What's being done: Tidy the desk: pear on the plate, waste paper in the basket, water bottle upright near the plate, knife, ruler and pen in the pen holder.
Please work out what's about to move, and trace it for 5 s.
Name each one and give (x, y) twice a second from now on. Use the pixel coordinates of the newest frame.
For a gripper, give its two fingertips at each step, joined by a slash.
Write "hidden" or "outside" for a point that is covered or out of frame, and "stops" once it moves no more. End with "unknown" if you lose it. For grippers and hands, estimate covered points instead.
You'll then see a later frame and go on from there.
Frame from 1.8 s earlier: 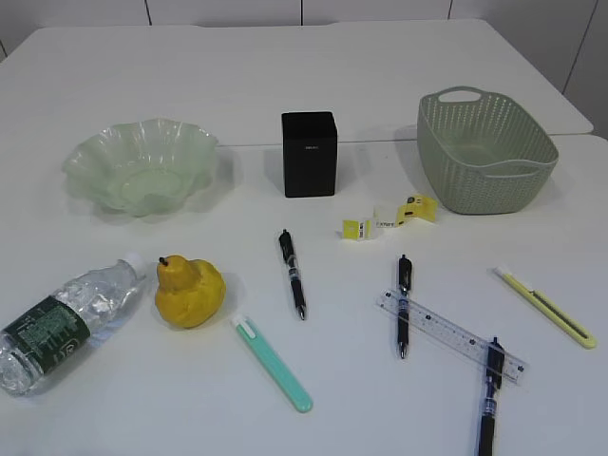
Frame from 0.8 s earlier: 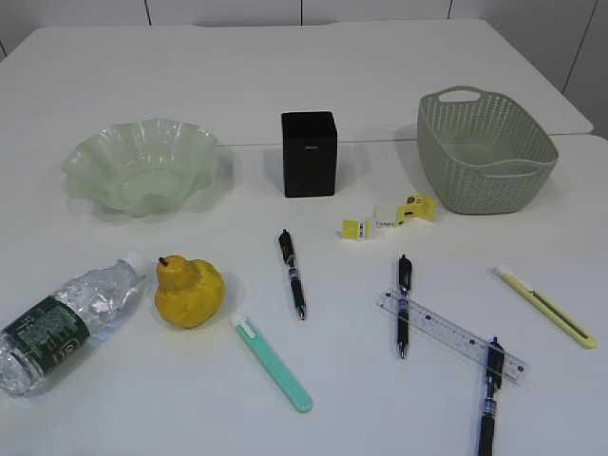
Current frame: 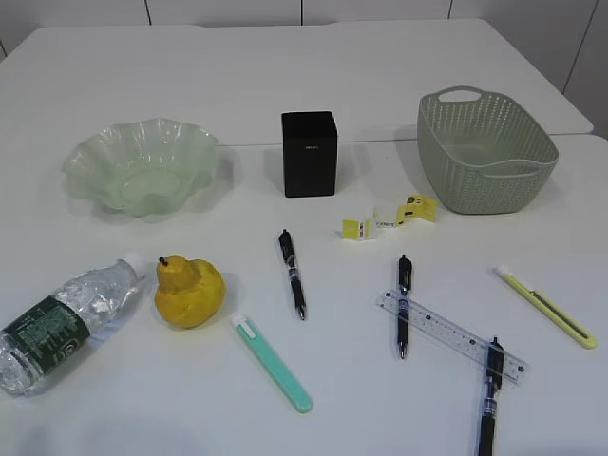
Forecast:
robot's left gripper: outside outside outside outside/(46, 142) (117, 187)/(161, 200) (141, 219)/(184, 229) (150, 243)/(191, 253) (162, 266)/(203, 275) (160, 271)/(200, 282) (161, 272)/(200, 283) (159, 284)/(195, 294)
robot's right gripper: outside outside outside outside (604, 228)/outside (599, 228)/outside stops

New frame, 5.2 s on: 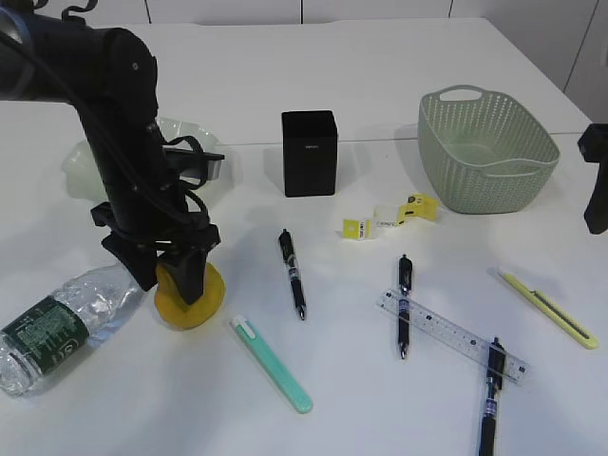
yellow pear: (189, 292) (189, 292) (189, 292) (190, 292) (188, 292) (195, 263) (208, 208) (191, 146) (139, 99) (109, 103) (129, 121)
robot's left gripper: (159, 287)/(194, 297) (154, 285)/(188, 297) (158, 286)/(193, 297) (165, 281)/(198, 290) (166, 281)/(187, 288) (159, 271)/(180, 279) (188, 200)/(210, 205) (167, 122)/(190, 128) (116, 87)/(141, 95) (51, 86)/(78, 90) (109, 111)/(131, 112)

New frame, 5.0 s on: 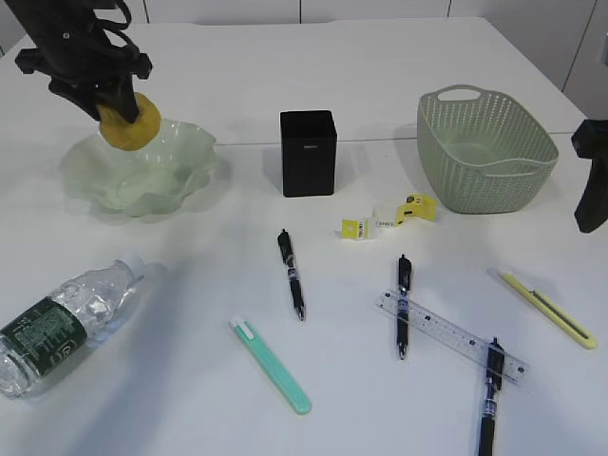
yellow pear: (129, 120) (131, 140) (135, 170) (136, 171) (138, 171) (140, 170) (144, 166) stops
robot's left gripper: (105, 113)/(128, 114) (110, 132)/(132, 132) (116, 163)/(137, 161) (118, 166)/(139, 164) (120, 168)/(141, 166) (120, 166)/(143, 163) (124, 159)/(153, 154) (113, 138)/(143, 134) (88, 109)/(120, 107) (57, 34)/(89, 31) outside
robot's right gripper: (585, 227)/outside (585, 227)/outside (585, 227)/outside (584, 226)/outside (583, 226)/outside (583, 226)/outside (583, 226)/outside (583, 226)/outside (582, 226)/outside (574, 225)/outside (571, 224)/outside

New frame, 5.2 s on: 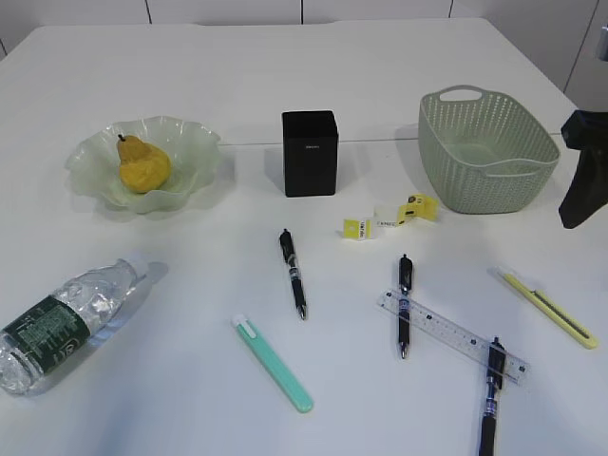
robot's right gripper: (568, 223)/outside (567, 223)/outside (563, 222)/outside (518, 175)/(562, 188) (433, 133)/(472, 139) (378, 138)/(410, 138) (378, 179)/(403, 169) (389, 188)/(405, 170) (388, 215)/(400, 196) (382, 204)/(392, 184) (379, 203)/(389, 183)

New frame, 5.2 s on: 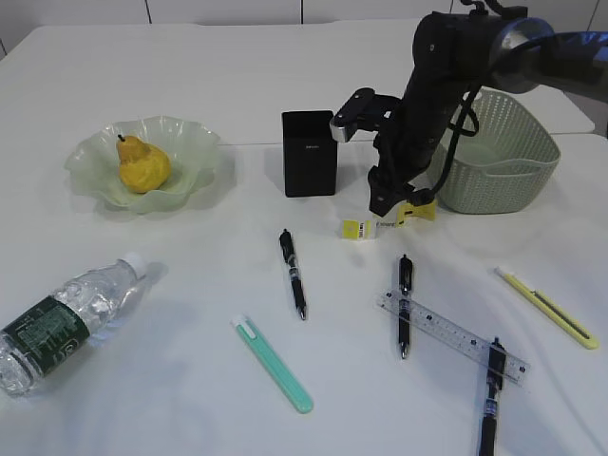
robot's right gripper: (378, 210)/(389, 190) (382, 212)/(392, 192) (386, 215)/(396, 195) (377, 211)/(388, 192) (381, 203)/(391, 184) (395, 201)/(404, 183) (390, 203)/(398, 184) (389, 218)/(396, 199) (388, 218)/(396, 199) (383, 220)/(391, 202) (382, 227)/(389, 212)

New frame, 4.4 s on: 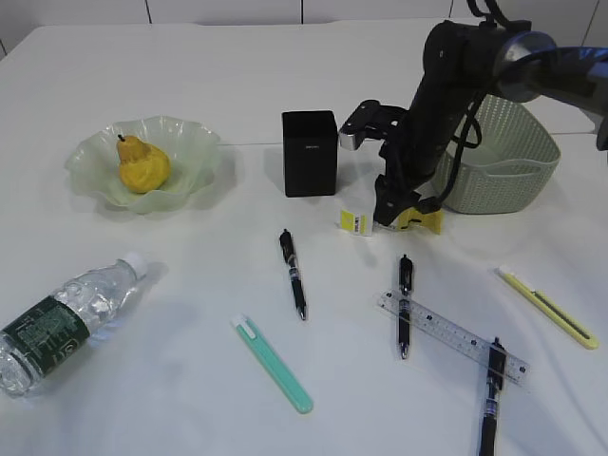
yellow and white waste paper: (391, 219) (391, 219) (390, 219) (387, 216) (379, 176) (383, 114) (435, 78) (478, 72) (503, 82) (501, 102) (486, 132)
robot's right gripper: (383, 220)/(391, 202) (382, 228)/(390, 211) (385, 220)/(386, 219) (384, 223)/(384, 222) (375, 178)/(376, 178) (378, 116)/(379, 115) (418, 77)/(419, 77) (487, 68)/(488, 67) (503, 76)/(504, 76) (496, 100)/(497, 101) (473, 98)/(507, 100)

